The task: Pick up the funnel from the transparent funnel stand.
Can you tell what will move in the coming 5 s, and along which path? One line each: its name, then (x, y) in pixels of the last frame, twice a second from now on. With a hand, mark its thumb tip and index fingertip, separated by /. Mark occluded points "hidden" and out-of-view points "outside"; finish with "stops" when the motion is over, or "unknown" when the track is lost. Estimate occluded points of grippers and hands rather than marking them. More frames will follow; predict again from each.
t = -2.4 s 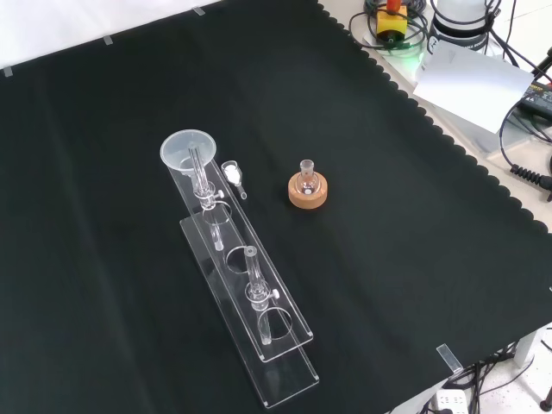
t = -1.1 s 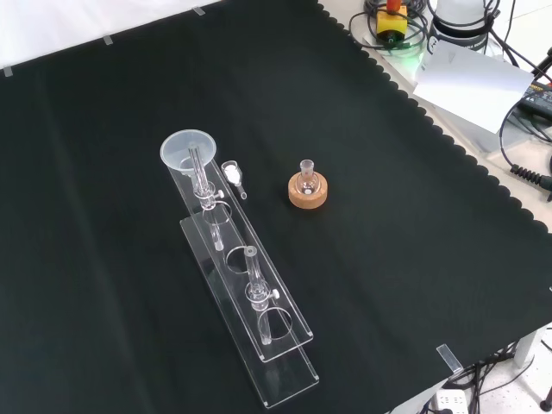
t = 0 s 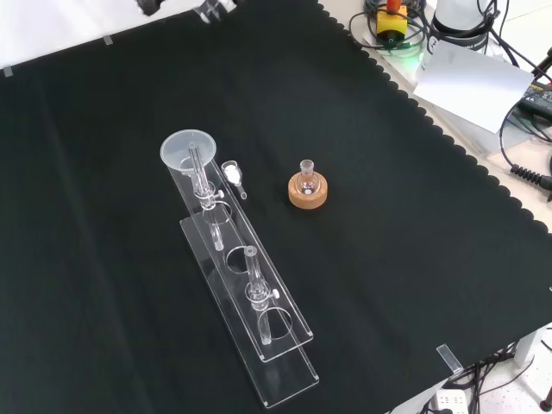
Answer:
five-fingered robot hand: (204, 17)/(149, 9) (213, 45)/(148, 40) (219, 95)/(149, 90) (229, 112)/(154, 112) (239, 130)/(158, 135) (247, 144)/(160, 153) (243, 139)/(153, 148) (238, 139)/(147, 149) (237, 143)/(147, 154) (236, 148)/(146, 160) (236, 157)/(146, 170)

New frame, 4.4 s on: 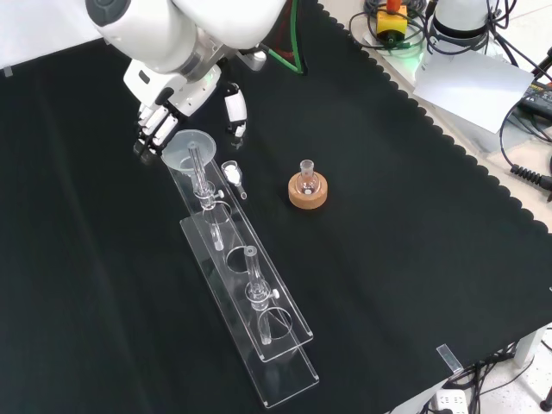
translucent plastic funnel: (190, 158) (190, 158) (190, 158) (190, 158) (190, 158) (190, 158) (190, 158) (190, 158) (191, 157) (195, 150) (202, 124)
five-fingered robot hand: (236, 146)/(147, 158) (236, 155)/(146, 168) (236, 159)/(147, 172) (235, 144)/(148, 157) (233, 144)/(146, 157) (231, 149)/(142, 162) (235, 154)/(146, 168) (232, 156)/(145, 171) (229, 156)/(150, 170) (231, 147)/(157, 159) (237, 123)/(162, 129)

